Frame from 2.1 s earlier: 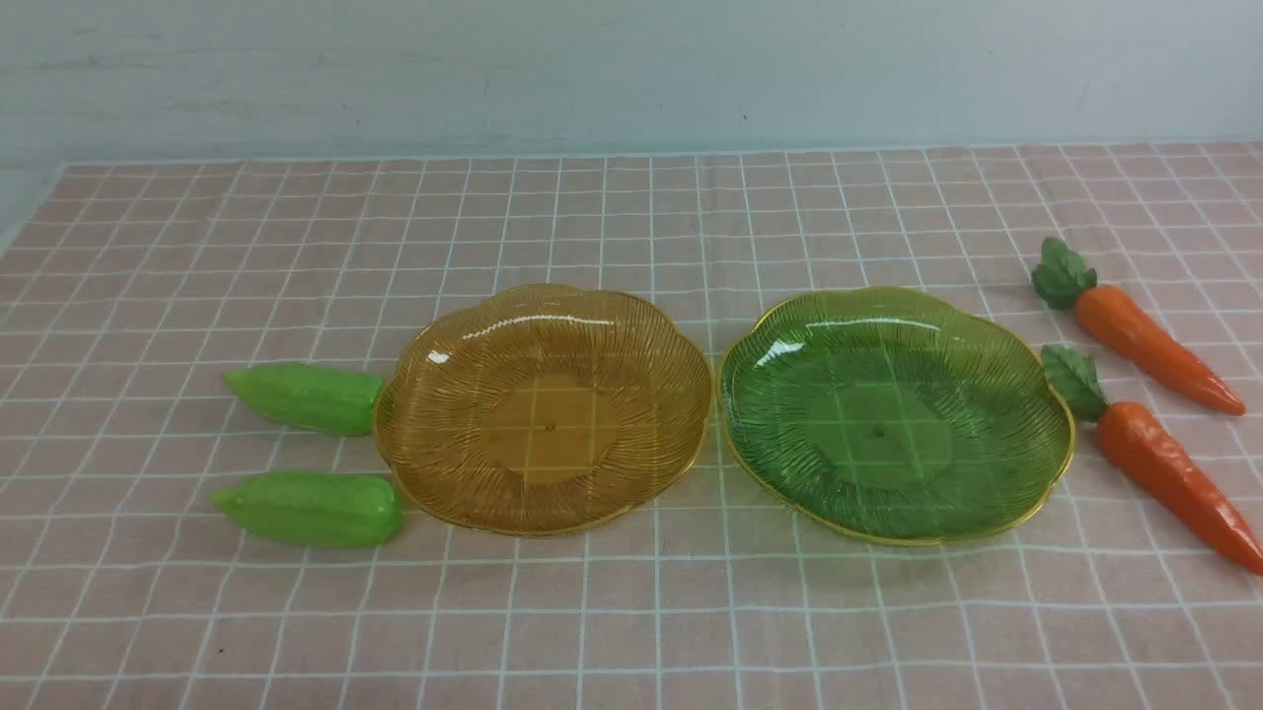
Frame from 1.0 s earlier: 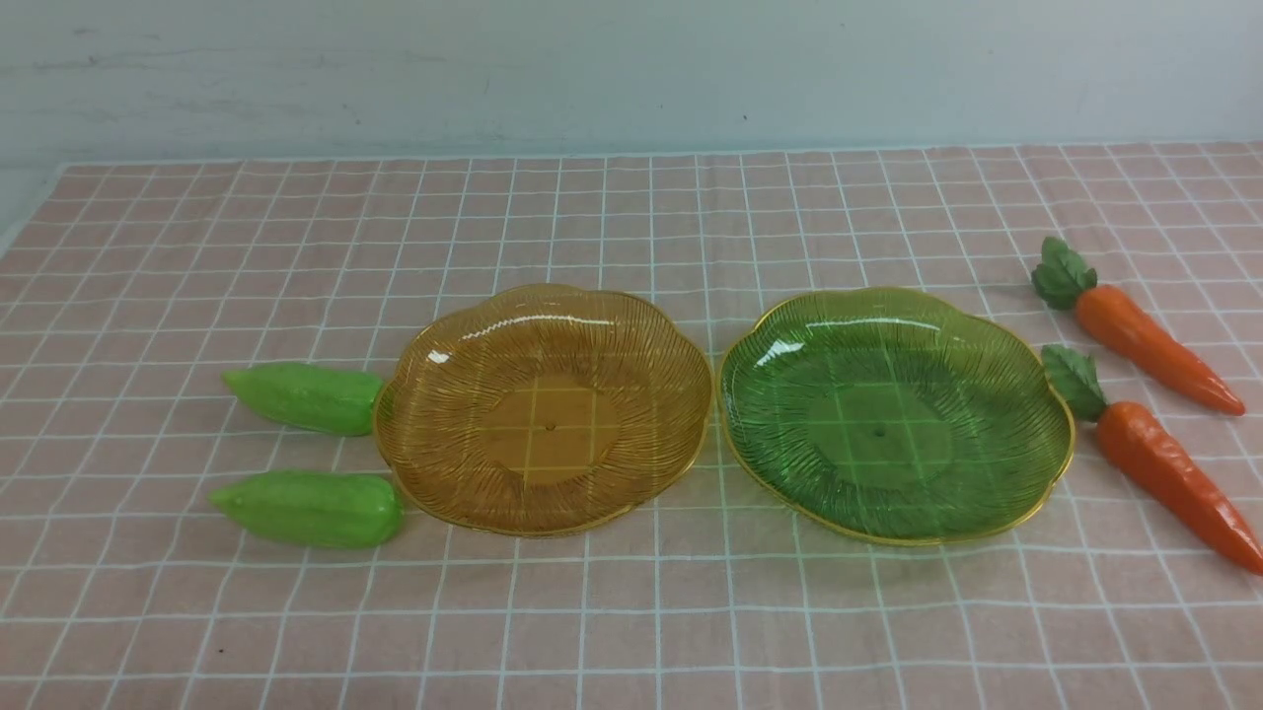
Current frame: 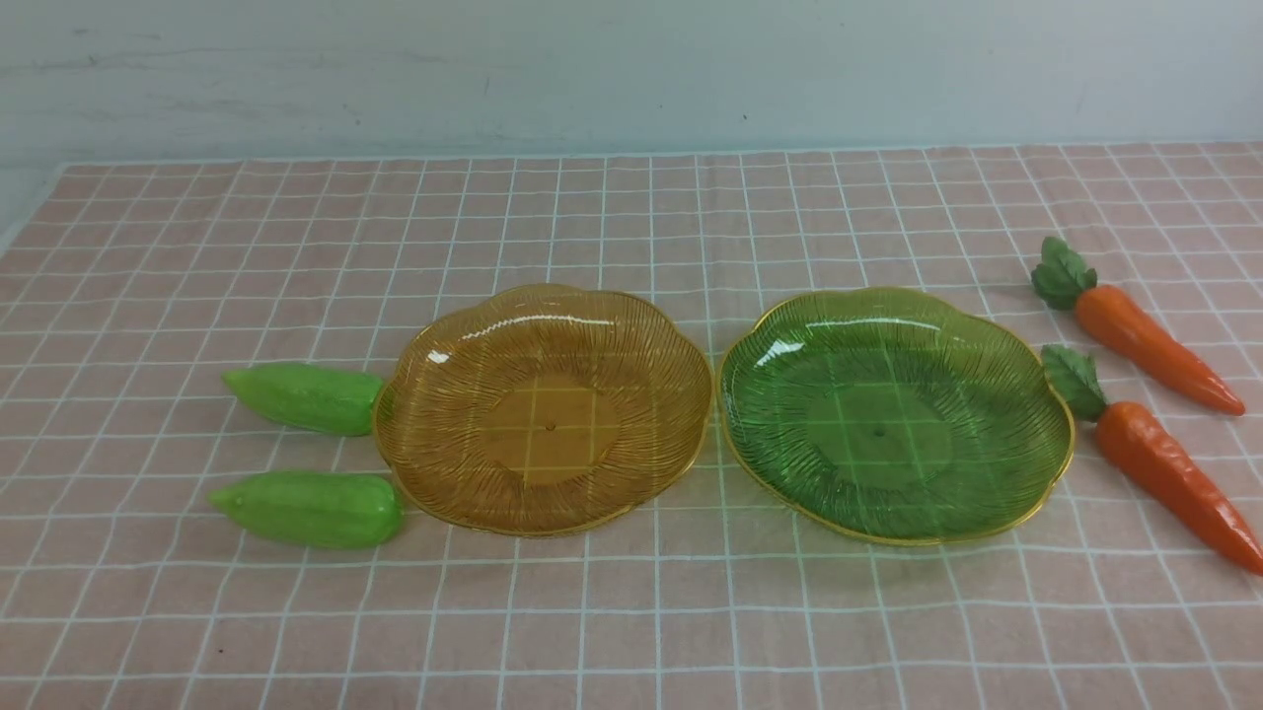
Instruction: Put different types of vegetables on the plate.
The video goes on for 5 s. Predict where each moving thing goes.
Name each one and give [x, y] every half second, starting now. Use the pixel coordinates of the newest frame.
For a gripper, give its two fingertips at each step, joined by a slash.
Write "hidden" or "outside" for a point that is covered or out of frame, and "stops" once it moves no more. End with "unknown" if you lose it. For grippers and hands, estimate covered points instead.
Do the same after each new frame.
orange carrot with green leaves: [1158, 460] [1158, 460] [1158, 460] [1158, 460] [1158, 460] [1081, 373] [971, 354] [886, 406] stops
orange carrot with green leaves: [1133, 329] [1133, 329] [1133, 329] [1133, 329] [1133, 329] [1133, 329] [1133, 329] [1131, 330] [1122, 310] [1077, 237] [942, 341]
right gripper: outside outside outside outside [1145, 497]/[1228, 469] [1079, 423]/[1136, 398] [1051, 340]/[1127, 315] [1083, 312]/[1177, 285] [1107, 335]/[1160, 311] [1058, 258]/[1113, 235] [933, 339]/[998, 322]

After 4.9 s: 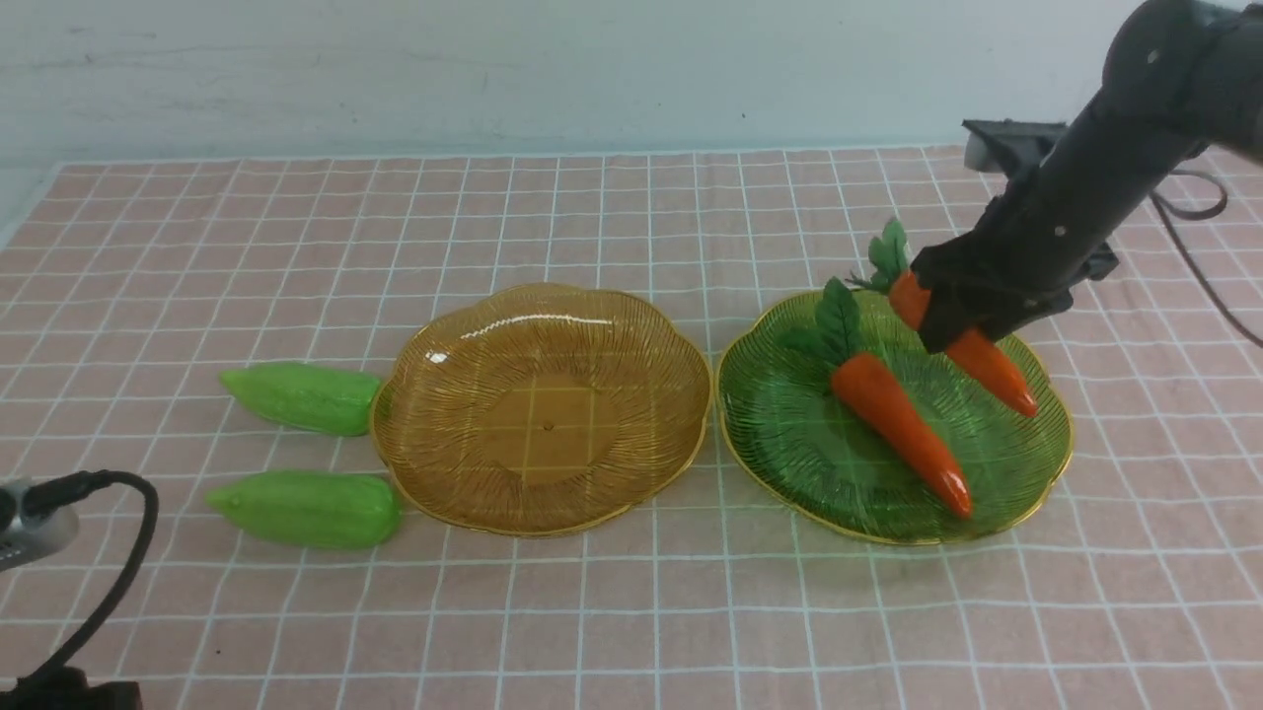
orange carrot with green leaves: [947, 327] [928, 383] stops
green gourd: [310, 509] [310, 509] [309, 507] [314, 465] [357, 321] [447, 332] [509, 406] stops
green gourd: [308, 396] [308, 396] [308, 396] [308, 396] [308, 396] [308, 396] [308, 396] [308, 396] [308, 396] [301, 398] [362, 394]
left gripper: outside [228, 544]/[201, 633] [325, 463]/[266, 561] [356, 437]/[299, 525] [409, 308]/[358, 368] [473, 300]/[401, 349] [430, 245]/[316, 319] [296, 402]/[253, 461] [316, 316]/[264, 367] [341, 355]/[277, 416] [409, 383]/[344, 422]
right gripper: [933, 343]/[987, 321] [940, 334]/[1040, 333] [973, 369]/[1070, 365] [973, 371]/[1070, 365] [973, 371]/[1070, 365] [973, 371]/[1070, 365] [973, 371]/[1070, 365] [971, 375]/[1068, 369] [969, 381]/[1066, 375] [969, 381]/[1066, 375] [1000, 356]/[1077, 369]

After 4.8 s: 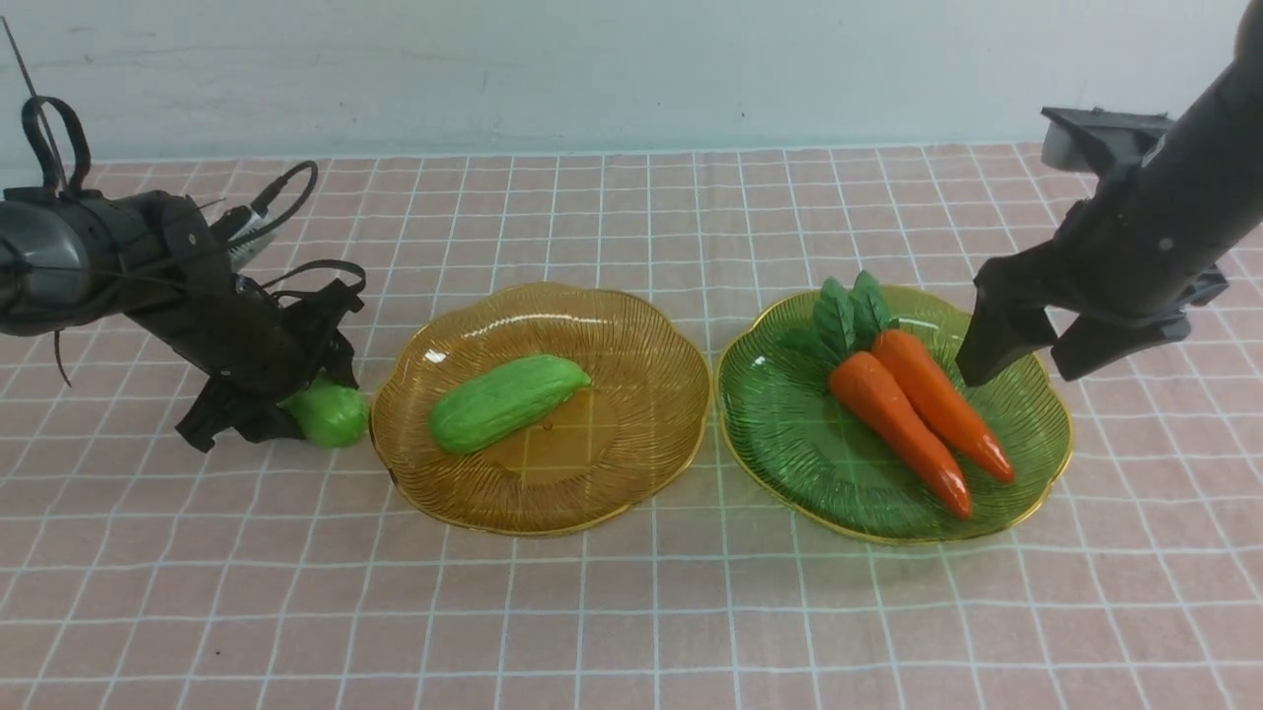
green gourd: [296, 398] [461, 389] [554, 402] [545, 432] stops
left gripper: [347, 379]/[286, 432] [503, 389]/[430, 406] [599, 401]/[508, 392] [604, 377]/[500, 374] [604, 323]/[509, 339] [599, 296]/[504, 316] [544, 211]/[442, 237] [377, 154]/[251, 196] [231, 338]/[152, 458] [219, 483]/[193, 653] [219, 515]/[205, 687]
right gripper: [969, 381]/[1066, 375] [1045, 319]/[1094, 361] [1091, 282]/[1111, 353] outside outside outside outside outside outside outside outside

